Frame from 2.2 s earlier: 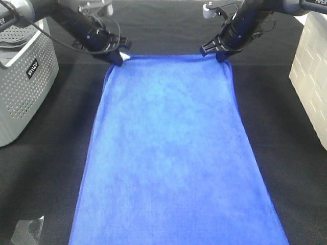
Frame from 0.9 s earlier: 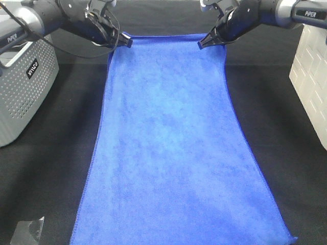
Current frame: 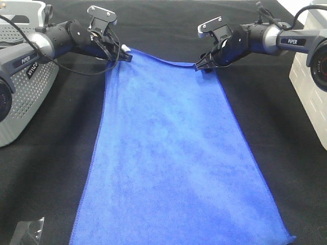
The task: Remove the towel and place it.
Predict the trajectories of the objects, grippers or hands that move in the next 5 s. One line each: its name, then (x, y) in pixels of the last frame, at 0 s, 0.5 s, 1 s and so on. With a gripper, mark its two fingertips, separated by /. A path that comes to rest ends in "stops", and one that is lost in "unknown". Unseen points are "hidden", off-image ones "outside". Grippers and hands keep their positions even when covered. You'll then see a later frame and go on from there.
left gripper: (130, 61)/(132, 57) (125, 66)/(131, 60) (95, 47)/(113, 47) (63, 26)/(93, 31) (32, 6)/(74, 16) (31, 6)/(73, 17) (31, 6)/(73, 17) (31, 6)/(73, 17) (32, 7)/(74, 17) (34, 7)/(76, 18) (36, 8)/(78, 18)
right gripper: (195, 66)/(197, 70) (199, 55)/(208, 60) (198, 54)/(208, 60) (196, 54)/(207, 60) (195, 54)/(206, 60) (193, 64)/(201, 68) (196, 63)/(202, 67) (199, 60)/(203, 64) (201, 59)/(203, 63) (196, 61)/(199, 66) (192, 64)/(194, 69)

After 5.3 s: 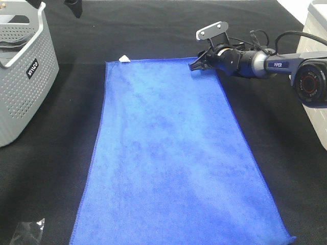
left gripper: (37, 8)/(79, 18) (43, 10)/(83, 18) (44, 11)/(84, 18) (42, 9)/(83, 18) (40, 7)/(80, 17) outside outside outside outside outside outside
right gripper: (190, 65)/(192, 70) (198, 68)/(200, 73) (197, 49)/(199, 54) (195, 24)/(198, 34) (196, 11)/(201, 25) outside outside outside outside outside outside

